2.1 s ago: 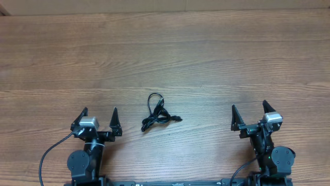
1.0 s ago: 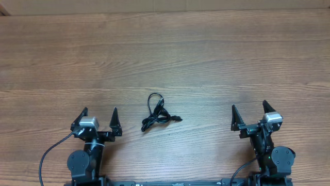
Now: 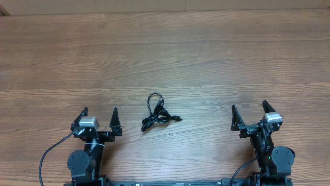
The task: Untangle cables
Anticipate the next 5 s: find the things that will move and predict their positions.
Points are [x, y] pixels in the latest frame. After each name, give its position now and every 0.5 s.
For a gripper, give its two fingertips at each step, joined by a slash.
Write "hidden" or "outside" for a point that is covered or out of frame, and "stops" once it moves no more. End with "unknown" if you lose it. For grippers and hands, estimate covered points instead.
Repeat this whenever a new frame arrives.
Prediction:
robot's left gripper: [88, 108]/[115, 108] [88, 108]/[115, 108] [91, 107]/[118, 109] [94, 112]/[120, 114] [93, 111]/[119, 112] [92, 102]/[118, 101] [89, 100]/[115, 99] [121, 90]/[146, 98] [132, 92]/[155, 100] [132, 91]/[155, 99] [131, 100]/[152, 107]

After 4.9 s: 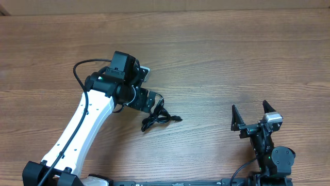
black cable bundle: [159, 115] [159, 115] [159, 115] [159, 114] [158, 113] [158, 112] [158, 113] [158, 113] [160, 112] [162, 111] [175, 111]
robot's left gripper: [132, 96]/[154, 103] [139, 111]/[158, 121] [137, 114]/[156, 125] [144, 120]/[153, 126] [150, 123]/[151, 124] [151, 122]/[151, 123] [152, 123]/[152, 123] [152, 123]/[152, 123] [153, 118]/[153, 118] [154, 119]/[154, 119] [156, 126]/[156, 127]

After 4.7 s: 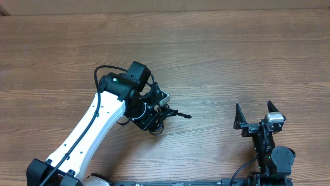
black cable bundle: [164, 116] [183, 106] [202, 95] [209, 79] [222, 89] [225, 83] [221, 77] [213, 80] [218, 85] [217, 89] [212, 93]
robot's left gripper: [154, 125]/[154, 125] [162, 115]/[162, 116] [186, 103]/[186, 103] [189, 91]/[189, 91] [204, 105]/[204, 105] [204, 96]/[204, 96] [204, 92]/[205, 92] [193, 94]/[193, 94] [205, 97]/[205, 97] [208, 101]/[208, 101] [211, 106]/[211, 106]
robot's right gripper: [238, 104]/[267, 102] [226, 110]/[247, 104] [225, 102]/[240, 98] [221, 98]/[224, 105] [221, 100]/[222, 105] [222, 98]/[223, 103] [220, 98]/[221, 104] [216, 98]/[218, 103] [216, 99]/[218, 104] [217, 99]/[219, 104] [221, 96]/[223, 104]

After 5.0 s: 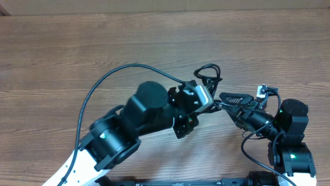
black cable bundle: [211, 92] [213, 102] [215, 113] [217, 122] [220, 122] [217, 108] [221, 102] stops
robot's left gripper: [210, 106]/[211, 106] [209, 105]/[210, 105] [205, 114]/[205, 114] [209, 133]/[209, 133] [210, 128]/[210, 128] [198, 100]/[207, 122] [169, 89]/[196, 108] [172, 86]/[202, 97] [192, 89]/[214, 107] [208, 102]/[208, 102] [215, 114]/[215, 115]
robot's right gripper: [220, 96]/[223, 104] [220, 96]/[223, 103] [214, 103]/[220, 99] [211, 109]/[218, 100] [212, 111]/[214, 106] [214, 106]/[214, 106] [217, 102]/[217, 102] [217, 102]/[217, 102] [215, 104]/[215, 104] [216, 104]/[216, 104] [219, 103]/[219, 103]

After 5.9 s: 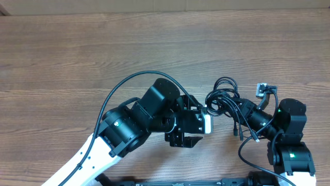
black cable bundle: [226, 103] [229, 99] [238, 87] [246, 83] [249, 83] [248, 83] [247, 82] [244, 95] [211, 94] [201, 91] [210, 102]
robot's left gripper: [201, 109]/[201, 136] [199, 90]/[217, 118] [217, 85]/[234, 99] [226, 96]/[232, 100] [236, 94]/[240, 97] [237, 93]/[241, 97] [242, 88]/[245, 90] [244, 91]/[244, 91] [207, 96]/[207, 96] [196, 97]/[196, 97] [205, 109]/[205, 109]
robot's right gripper: [223, 99]/[223, 99] [221, 93]/[221, 93] [232, 75]/[232, 75] [236, 71]/[236, 71] [237, 71]/[237, 71] [236, 71]/[236, 71] [233, 74]/[233, 74] [229, 78]/[230, 77] [219, 88]/[232, 81] [214, 109]/[221, 88] [216, 106]/[218, 99]

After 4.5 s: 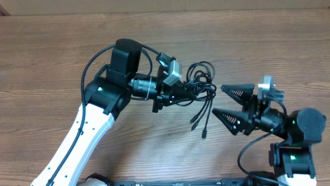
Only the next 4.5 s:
black cable bundle: [201, 91] [210, 102] [209, 101] [208, 103] [206, 107] [204, 111] [204, 109] [204, 108] [204, 105] [205, 98]
robot's left gripper: [196, 97]/[196, 97] [205, 109]/[205, 109] [204, 93]/[204, 93] [198, 74]/[198, 74] [207, 97]/[202, 127] [210, 101]/[212, 111] [207, 99]/[209, 109] [202, 96]/[203, 106] [203, 89]/[205, 117] [200, 85]/[209, 109]
robot's right gripper: [214, 109]/[221, 88] [216, 106]/[218, 99] [218, 99]/[218, 99] [218, 99]/[218, 99] [216, 103]/[216, 103] [213, 106]/[213, 106] [213, 102]/[213, 102] [213, 102]/[213, 102] [215, 97]/[215, 97] [218, 90]/[218, 90]

